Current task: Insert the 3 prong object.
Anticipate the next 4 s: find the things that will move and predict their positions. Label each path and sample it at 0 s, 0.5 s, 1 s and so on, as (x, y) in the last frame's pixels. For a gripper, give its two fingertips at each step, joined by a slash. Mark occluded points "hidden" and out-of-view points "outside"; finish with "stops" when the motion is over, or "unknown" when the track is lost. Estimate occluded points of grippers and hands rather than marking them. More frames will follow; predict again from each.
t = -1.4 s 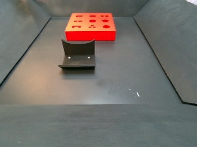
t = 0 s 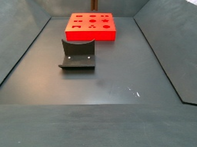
brown three-prong peg: (94, 4) (94, 6) (94, 9) (91, 11) (91, 14) (92, 14) (93, 16) (91, 20) (91, 20)
robot gripper: outside outside (88, 3)/(98, 1) (85, 7)/(95, 6) (86, 11)/(95, 10) (86, 12)/(96, 11) (88, 16)/(97, 14) (87, 22)/(95, 20) (87, 23)/(95, 20)

